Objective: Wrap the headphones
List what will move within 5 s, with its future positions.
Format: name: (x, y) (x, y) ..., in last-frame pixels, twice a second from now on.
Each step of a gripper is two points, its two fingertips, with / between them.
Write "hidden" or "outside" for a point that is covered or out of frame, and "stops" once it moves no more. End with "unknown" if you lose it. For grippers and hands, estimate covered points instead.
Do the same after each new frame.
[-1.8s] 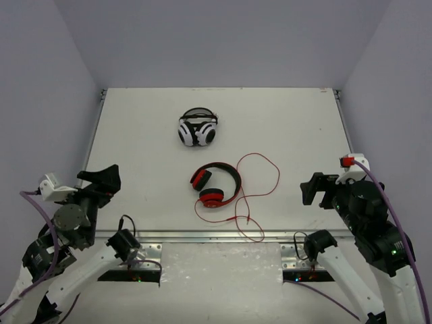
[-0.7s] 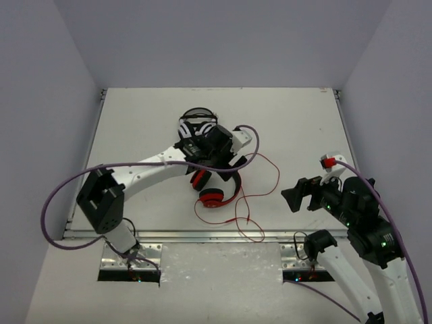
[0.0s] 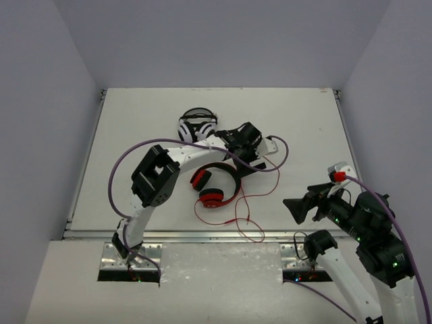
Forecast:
red and black headphones: (215, 185) (215, 185) (215, 185) (215, 185) (215, 185) (224, 186) (236, 188) (239, 190) (238, 192) (241, 160) (229, 139)
red headphone cable: (246, 199) (246, 199) (246, 199) (246, 199) (246, 199) (251, 201) (258, 204) (261, 205) (261, 205) (266, 199) (259, 190)
robot's left gripper: (240, 153)/(247, 174) (233, 146)/(252, 159) (230, 166)/(233, 188) (248, 157)/(245, 179) (237, 159)/(235, 180) (239, 163)/(238, 177) (240, 169)/(240, 169) (234, 168)/(235, 171) (229, 171)/(229, 172) (226, 150)/(227, 150) (191, 115)/(191, 115)
robot's right gripper: (285, 199)/(307, 187) (286, 199)/(307, 187) (285, 198)/(307, 186) (284, 199)/(305, 187) (283, 200)/(304, 186) (283, 199)/(304, 186) (284, 198)/(305, 185) (284, 198)/(306, 185) (284, 198)/(306, 185) (289, 193)/(312, 182) (260, 178)/(277, 166)

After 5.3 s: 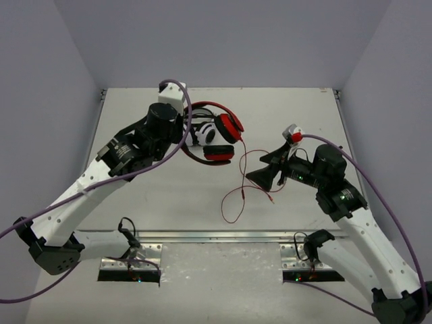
red and black headphones: (214, 133) (205, 132) (198, 134) (207, 169) (216, 194) (221, 200) (223, 202) (217, 206) (215, 208) (220, 203) (222, 200)
robot's left gripper: (178, 122)/(179, 122) (168, 123)/(169, 123) (158, 126)/(159, 126) (180, 147)/(180, 147) (196, 167)/(197, 167) (205, 174)/(205, 174) (205, 174)/(205, 175) (204, 176)/(205, 177) (199, 180)/(200, 181) (205, 169)/(205, 170) (204, 166)/(205, 167)
robot's right gripper: (247, 174)/(259, 159) (233, 184)/(234, 183) (243, 184)/(244, 183) (245, 181)/(245, 180) (248, 181)/(248, 180) (245, 173)/(245, 172) (242, 170)/(242, 169) (234, 176)/(236, 172) (227, 186)/(230, 178) (222, 190)/(223, 186) (225, 188)/(225, 188)

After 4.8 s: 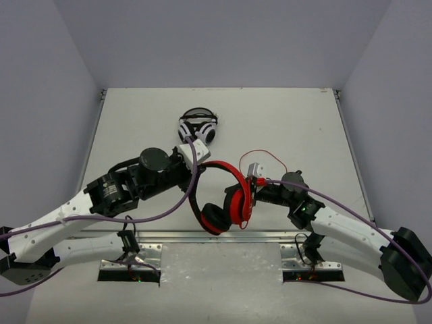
red and black headphones: (221, 199) (223, 202) (225, 207) (225, 212) (225, 217) (232, 213) (232, 187) (224, 128) (204, 96) (199, 98) (201, 139)
red headphone cable: (257, 181) (259, 185) (257, 190) (254, 189) (253, 190) (253, 188) (241, 180) (234, 170) (223, 152) (213, 152) (216, 173)
robot's left gripper: (204, 167)/(205, 168) (206, 171)/(206, 171) (208, 180)/(209, 181) (209, 182)/(210, 183) (212, 184)/(212, 185) (220, 180)/(220, 181) (216, 154)/(217, 155) (199, 116)/(199, 116) (167, 99)/(167, 98) (165, 102)/(165, 102) (166, 143)/(166, 143)
robot's right gripper: (224, 190)/(224, 190) (229, 166)/(229, 166) (230, 159)/(230, 159) (232, 161)/(232, 161) (229, 168)/(229, 168) (225, 172)/(225, 172) (215, 171)/(215, 171) (216, 182)/(216, 182) (219, 190)/(219, 190) (209, 199)/(209, 199) (213, 189)/(213, 189)

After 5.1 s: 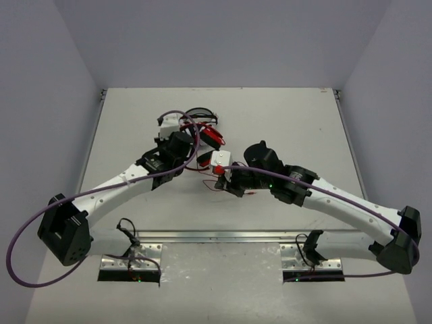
red and black headphones: (201, 145) (217, 183) (228, 190) (230, 195) (226, 182) (228, 177) (238, 152) (231, 116) (213, 90) (211, 103) (204, 123)
red headphone cable: (216, 176) (231, 190) (249, 196) (251, 196) (249, 185) (249, 177) (238, 174) (228, 160) (217, 153) (211, 156) (209, 165)
robot's left gripper: (169, 147)/(170, 147) (188, 173)/(189, 173) (199, 178)/(200, 179) (198, 175)/(198, 176) (193, 167)/(194, 167) (195, 166)/(196, 166) (201, 136)/(202, 136) (190, 105)/(190, 105) (170, 88)/(171, 88) (175, 106)/(176, 106) (169, 129)/(169, 129)
robot's right gripper: (215, 186)/(215, 186) (227, 167)/(227, 167) (251, 146)/(251, 146) (249, 148)/(249, 148) (250, 134)/(250, 134) (247, 133)/(247, 133) (230, 147)/(230, 147) (215, 161)/(215, 161) (212, 181)/(212, 181) (198, 186)/(198, 186) (205, 195)/(205, 194)

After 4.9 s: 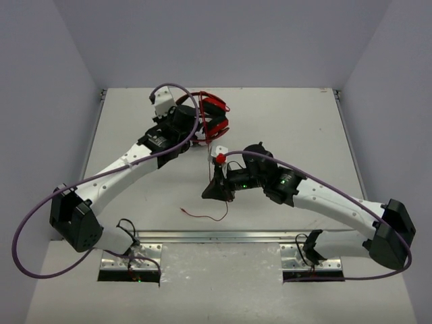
red and black headphones: (205, 117) (203, 136) (208, 157) (216, 170) (224, 177) (221, 178) (213, 161) (210, 141) (202, 130) (201, 129) (209, 147)
red headphone cable: (208, 166) (213, 163) (221, 167) (221, 170) (230, 173) (229, 171) (212, 156) (208, 145) (205, 142) (202, 144) (207, 156)
robot's left gripper: (170, 121)/(171, 121) (164, 141)/(165, 141) (181, 153)/(182, 153) (187, 163)/(188, 163) (198, 163)/(199, 163) (196, 161)/(197, 161) (185, 145)/(186, 145) (181, 131)/(181, 131) (166, 127)/(167, 126) (166, 130)/(167, 130) (165, 145)/(166, 145)
robot's right gripper: (202, 196)/(202, 196) (213, 188)/(213, 188) (220, 163)/(220, 163) (236, 143)/(236, 143) (242, 138)/(242, 138) (243, 143)/(243, 143) (223, 157)/(223, 157) (213, 163)/(213, 163) (212, 174)/(212, 174) (198, 190)/(198, 190) (196, 191)/(196, 191)

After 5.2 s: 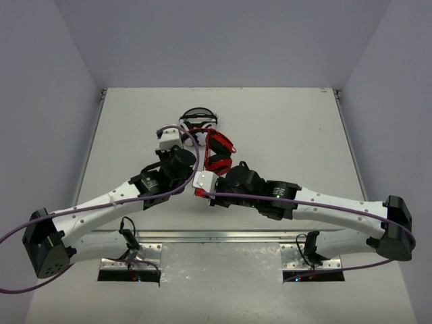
red and black headphones: (211, 153) (225, 175) (223, 192) (223, 196) (222, 201) (222, 206) (221, 204) stops
red headphone cable: (208, 159) (219, 179) (220, 196) (219, 199) (219, 202) stops
robot's left gripper: (174, 150)/(175, 150) (195, 163)/(196, 164) (199, 179)/(200, 179) (199, 179)/(199, 179) (202, 182)/(202, 182) (201, 187)/(202, 187) (198, 188)/(199, 188) (198, 188)/(198, 188) (195, 188)/(195, 188) stops
robot's right gripper: (203, 193)/(203, 193) (212, 206)/(212, 206) (221, 206)/(221, 206) (222, 201)/(222, 201) (222, 200)/(222, 200) (230, 191)/(229, 190) (230, 186)/(230, 186) (233, 185)/(233, 183) (233, 187)/(233, 182) (234, 189)/(235, 180) (241, 183)/(244, 168)

